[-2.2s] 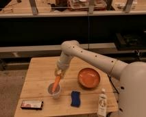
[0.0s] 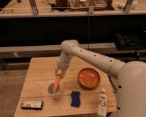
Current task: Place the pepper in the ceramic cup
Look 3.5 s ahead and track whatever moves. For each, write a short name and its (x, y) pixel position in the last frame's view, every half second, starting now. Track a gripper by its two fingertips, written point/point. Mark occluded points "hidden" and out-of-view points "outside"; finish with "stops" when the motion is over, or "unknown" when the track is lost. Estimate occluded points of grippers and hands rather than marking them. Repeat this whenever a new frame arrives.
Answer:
orange pepper: (57, 83) (57, 83) (58, 83) (57, 82) (56, 82) (55, 81) stops
robot's right gripper: (57, 75)/(57, 75) (58, 75)/(57, 75) (58, 75)/(57, 75) (57, 75)/(56, 75) (56, 73)/(55, 73) (54, 73)/(53, 73) (58, 75)/(48, 72) (62, 75)/(45, 71)

